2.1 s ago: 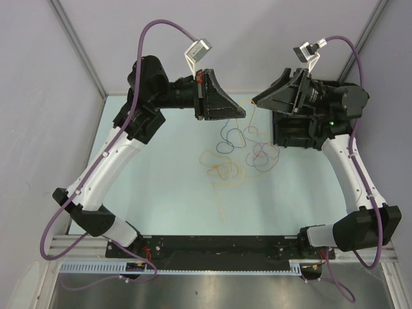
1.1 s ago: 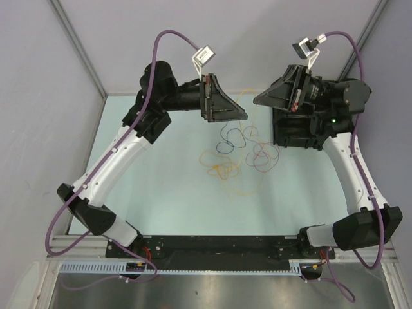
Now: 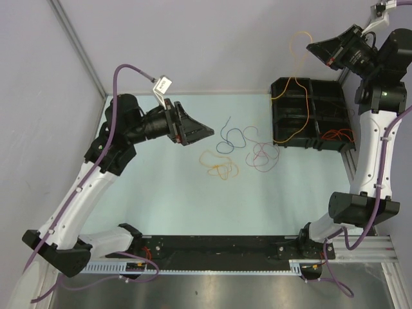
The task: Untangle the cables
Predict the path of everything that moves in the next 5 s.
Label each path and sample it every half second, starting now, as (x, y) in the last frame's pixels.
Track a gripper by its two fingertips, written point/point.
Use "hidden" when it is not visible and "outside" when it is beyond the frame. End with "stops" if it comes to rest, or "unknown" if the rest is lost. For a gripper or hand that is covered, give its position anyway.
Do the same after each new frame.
yellow cable: (294, 87) (296, 89) (301, 97) (302, 103) (306, 106) (307, 110) (303, 114) (299, 120) (295, 126) stops
robot's left gripper: (202, 125)/(213, 130) (197, 125)/(209, 131) (197, 123)/(211, 128) (198, 123)/(211, 128) (196, 125)/(210, 130) (195, 128)/(207, 133) (192, 129)/(206, 132) (165, 75)/(157, 64) (102, 8)/outside outside (123, 53)/(111, 35)
robot's right gripper: (309, 46)/(309, 46) (314, 52)/(314, 52) (322, 60)/(322, 60) (326, 73)/(326, 73) (331, 72)/(331, 72) (332, 80)/(332, 80) (313, 94)/(313, 94) (303, 104)/(303, 104) (302, 122)/(302, 122) (300, 129)/(300, 129) (293, 122)/(304, 128)

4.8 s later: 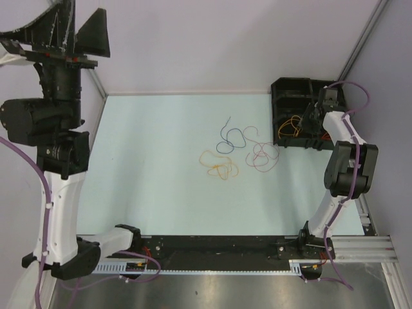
pinkish-red cable: (261, 153) (261, 153) (261, 153) (261, 153) (259, 140) (278, 110) (264, 128) (260, 146) (259, 151) (269, 120) (285, 96)
robot's left gripper: (100, 7)/outside (146, 97)/(151, 79) (149, 129)/(161, 113) (152, 132)/(165, 117) (152, 130)/(166, 115) (152, 132)/(166, 117) (156, 140)/(169, 124) (156, 149)/(168, 132) (160, 152)/(172, 135) (161, 152)/(172, 136) (161, 148)/(174, 132)
robot's right gripper: (298, 127)/(304, 130) (272, 125)/(287, 132) (260, 141)/(279, 149) (255, 155)/(271, 160) (261, 135)/(261, 135) (283, 92)/(283, 92) (274, 105)/(274, 105) (263, 138)/(263, 138) (267, 147)/(267, 147) (279, 89)/(279, 89) (299, 70)/(299, 70)

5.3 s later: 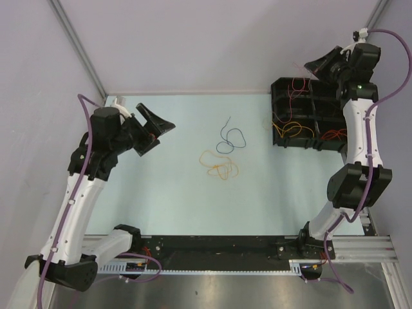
pinkish-red cable: (294, 94) (303, 88) (301, 92) (299, 95) (298, 100) (298, 102) (296, 105) (296, 109) (296, 109) hidden hidden
robot's right gripper: (306, 65)/(306, 65) (317, 59)/(317, 59) (310, 79)/(310, 79) (307, 86)/(307, 86) (305, 89)/(305, 89) (303, 91)/(303, 91) (294, 93)/(301, 104) (300, 95)/(308, 105) (273, 120)/(283, 125) (275, 130)/(286, 133) (279, 133)/(281, 133)

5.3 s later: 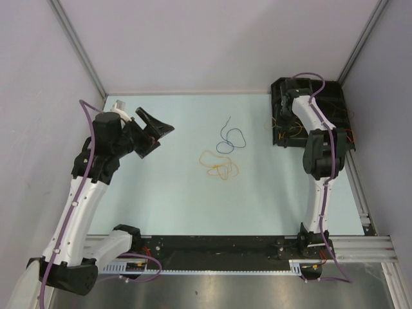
yellow cable: (288, 129) (297, 127) (297, 129) (298, 124) (296, 128) (290, 132) (287, 134) stops
robot's left gripper: (160, 142)/(172, 127) (168, 138)/(180, 124) (169, 138)/(181, 124) (164, 142)/(176, 127) (163, 145)/(175, 130) (165, 144)/(177, 130) (176, 148)/(193, 138) (175, 147)/(191, 138) (171, 147)/(189, 138) stops
robot's right gripper: (281, 133)/(281, 133) (308, 136)/(308, 136) (309, 135)/(309, 135) (309, 128)/(309, 128) (302, 139)/(308, 141) (304, 126)/(314, 131) (287, 119)/(298, 124) (273, 128)/(285, 130) (277, 129)/(287, 131) (274, 131)/(284, 133) (276, 132)/(280, 132)

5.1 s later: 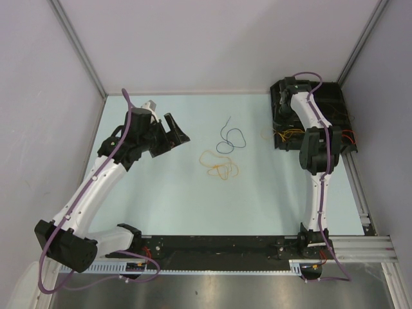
orange cable: (220, 166) (220, 166) (220, 166) (220, 166) (220, 166) (220, 166) (220, 166) (220, 166) (216, 143) (219, 145) (217, 146)
robot's left gripper: (171, 148)/(188, 139) (171, 148)/(189, 139) (172, 147)/(190, 138) (173, 147)/(190, 137) (174, 146)/(191, 138) (197, 154)/(218, 154) (216, 165)/(233, 174) (225, 171)/(226, 171) (229, 149)/(229, 149) (221, 148)/(221, 148) (223, 153)/(223, 153)
robot's right gripper: (277, 132)/(279, 132) (285, 130)/(285, 130) (305, 132)/(305, 132) (292, 133)/(292, 133) (287, 131)/(299, 134) (281, 116)/(297, 121) (279, 123)/(296, 128) (290, 128)/(309, 133) (276, 117)/(291, 128) (231, 125)/(244, 143) (214, 134)/(225, 147)

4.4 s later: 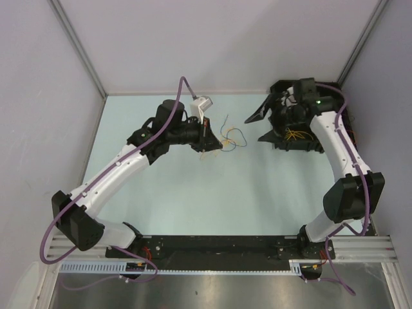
orange cable: (220, 144) (217, 146) (215, 146) (233, 120) (270, 98) (284, 90) (285, 94) (285, 99) stops
robot's left gripper: (222, 145)/(222, 145) (222, 153)/(222, 153) (219, 148)/(219, 148) (206, 141)/(225, 151) (196, 142)/(216, 151) (193, 138)/(215, 146) (191, 137)/(213, 146) (191, 137)/(214, 145) (185, 143)/(207, 150) (174, 151)/(197, 153) (180, 154)/(203, 156)
robot's right gripper: (246, 122)/(258, 139) (217, 128)/(230, 145) (215, 145)/(215, 145) (234, 118)/(234, 118) (273, 92)/(273, 92) (287, 86)/(287, 86) (291, 71)/(297, 89) (293, 78)/(301, 96) (281, 96)/(290, 109) (279, 100)/(283, 104) (283, 100)/(283, 100)

